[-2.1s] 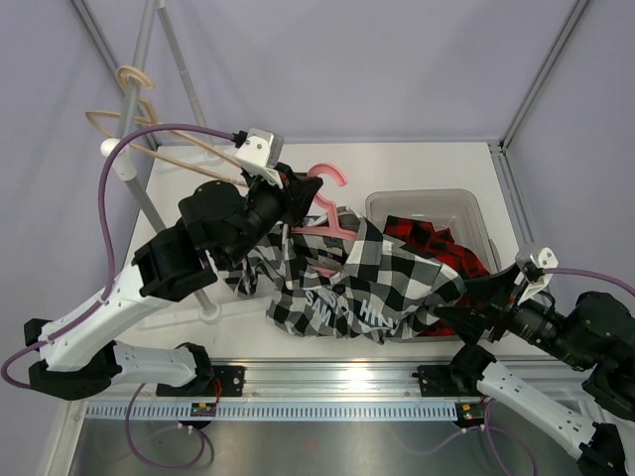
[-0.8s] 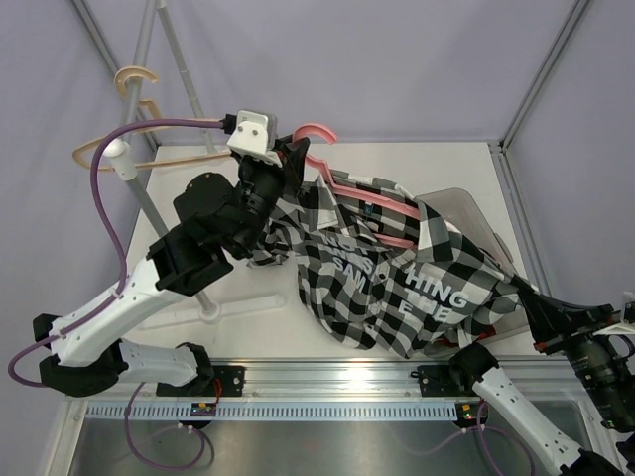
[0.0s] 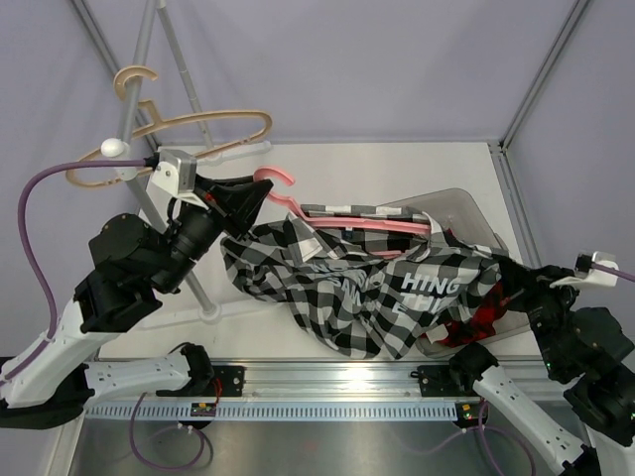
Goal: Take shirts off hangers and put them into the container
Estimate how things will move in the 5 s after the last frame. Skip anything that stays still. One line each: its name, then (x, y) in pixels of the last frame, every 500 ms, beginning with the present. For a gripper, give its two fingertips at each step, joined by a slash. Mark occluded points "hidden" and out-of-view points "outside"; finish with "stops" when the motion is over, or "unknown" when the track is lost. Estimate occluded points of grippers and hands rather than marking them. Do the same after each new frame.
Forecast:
pink plastic hanger: (332, 224) (323, 214) (341, 219) (351, 227) (359, 239) (353, 283) (343, 336) (336, 354) (330, 360) (324, 366) (327, 374)
black and white checked shirt: (363, 279) (343, 273) (385, 279) (387, 285) (360, 283) (361, 260) (374, 231) (409, 218) (451, 212) (494, 205) (510, 188)
robot's left gripper: (262, 177)/(267, 179) (256, 165)/(261, 167) (266, 167)/(272, 169) (275, 175)/(280, 177) (267, 164)/(271, 166) (286, 179)/(289, 182) (291, 248)/(293, 252) (288, 279)/(291, 281) (285, 294)/(288, 296) (293, 299)/(297, 301) (306, 306)/(309, 308)
robot's right gripper: (504, 259)/(504, 259) (463, 252)/(463, 252) (543, 285)/(543, 285) (547, 300)/(547, 300) (475, 266)/(475, 266) (433, 234)/(433, 234) (427, 141)/(427, 141) outside outside outside outside

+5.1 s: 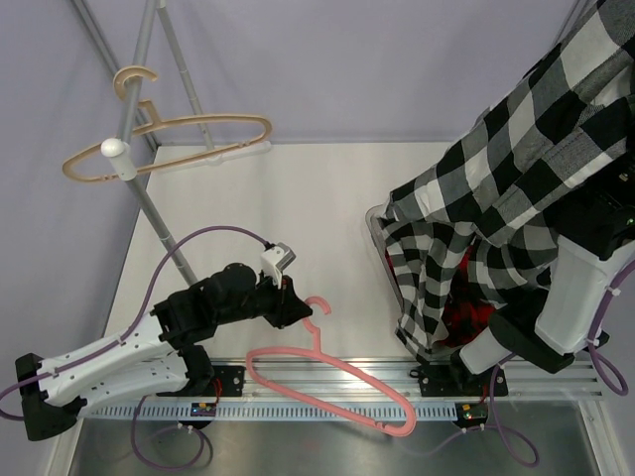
pink plastic hanger: (328, 377) (330, 379) (331, 382) (332, 384) (337, 380) (343, 376) (343, 368) (343, 358) (348, 345) (349, 338) (348, 322)
black and white checked shirt: (512, 181) (519, 190) (526, 200) (541, 212) (527, 194) (509, 173) (484, 207) (458, 249) (442, 272) (437, 277) (437, 278)
robot's left gripper: (309, 308)/(311, 310) (311, 309)/(314, 311) (314, 312)/(317, 314) (317, 312)/(320, 314) (317, 313)/(320, 315) (319, 305)/(322, 307) (322, 286)/(325, 289) (313, 280)/(315, 283) (310, 262)/(312, 264) (315, 259)/(318, 262) (310, 253)/(313, 255)
robot's right gripper: outside outside outside outside outside outside (585, 87)/(585, 87) (556, 173)/(556, 173) (493, 230)/(493, 230) (443, 261)/(443, 261) (460, 210)/(492, 229)

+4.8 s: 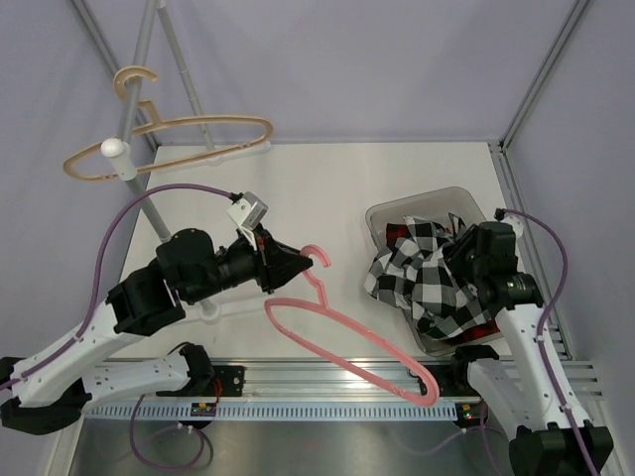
pink plastic hanger: (347, 337) (347, 305) (340, 276) (333, 268) (328, 263) (342, 255) (331, 186) (255, 200) (197, 204) (154, 194) (152, 191)
robot's left gripper: (308, 257)/(311, 260) (320, 245)/(324, 247) (312, 214)/(317, 216) (306, 208)/(311, 211) (297, 201)/(301, 204) (271, 192)/(308, 215) (312, 292)/(338, 321) (301, 321)/(327, 342) (302, 322)/(327, 341) (301, 324)/(326, 343) (300, 327)/(324, 346)
robot's right gripper: (447, 252)/(456, 259) (438, 192)/(472, 192) (400, 267)/(413, 258) (405, 284)/(417, 271) (408, 285)/(409, 284) (410, 284)/(411, 284) (412, 214)/(412, 214) (325, 204)/(325, 204) (250, 182)/(250, 182) (230, 175)/(230, 175) (231, 178)/(231, 178)

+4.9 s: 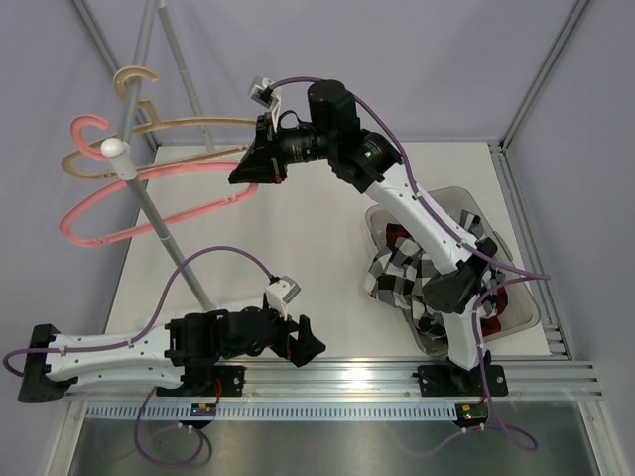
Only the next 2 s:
pink plastic hanger: (152, 192) (151, 177) (184, 163) (180, 171) (137, 171)
robot's right gripper: (231, 179)/(231, 178) (237, 165)/(237, 165) (268, 161)/(268, 161) (274, 178)/(276, 172) (279, 198)/(295, 177)

